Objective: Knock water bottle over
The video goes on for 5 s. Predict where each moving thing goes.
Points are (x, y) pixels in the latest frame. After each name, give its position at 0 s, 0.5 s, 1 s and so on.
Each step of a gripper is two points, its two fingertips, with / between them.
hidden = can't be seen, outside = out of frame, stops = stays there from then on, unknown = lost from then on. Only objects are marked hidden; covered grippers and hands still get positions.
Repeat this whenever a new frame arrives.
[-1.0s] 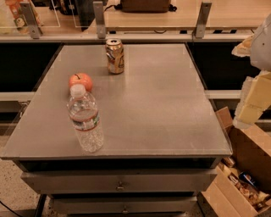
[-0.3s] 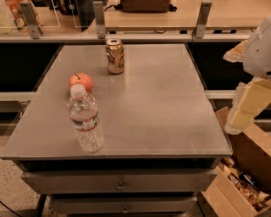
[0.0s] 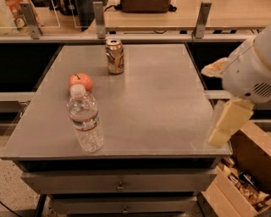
robot gripper: (203, 72)/(213, 145) (172, 85)/(179, 163) (162, 91)/(168, 170) (159, 86)/(161, 165) (148, 76)/(144, 155) (131, 76)/(127, 150) (114, 77)/(111, 146) (99, 79)/(98, 145) (88, 84)/(93, 149) (84, 89)/(91, 152) (83, 97)/(84, 147)

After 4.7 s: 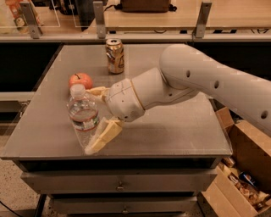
clear plastic water bottle: (86, 120) (83, 119) (92, 113) (105, 104) (111, 94) (107, 92) (96, 104) (109, 112) (118, 111) (122, 112) (124, 117)
robot gripper: (83, 92)/(88, 152) (83, 99)/(82, 144) (91, 98)/(88, 135) (104, 93)/(101, 125) (109, 86)/(108, 116) (110, 85)/(109, 114) (106, 97)/(103, 125) (117, 103)/(115, 128) (125, 103)/(124, 127) (128, 101)/(128, 130) (126, 93)/(126, 142)

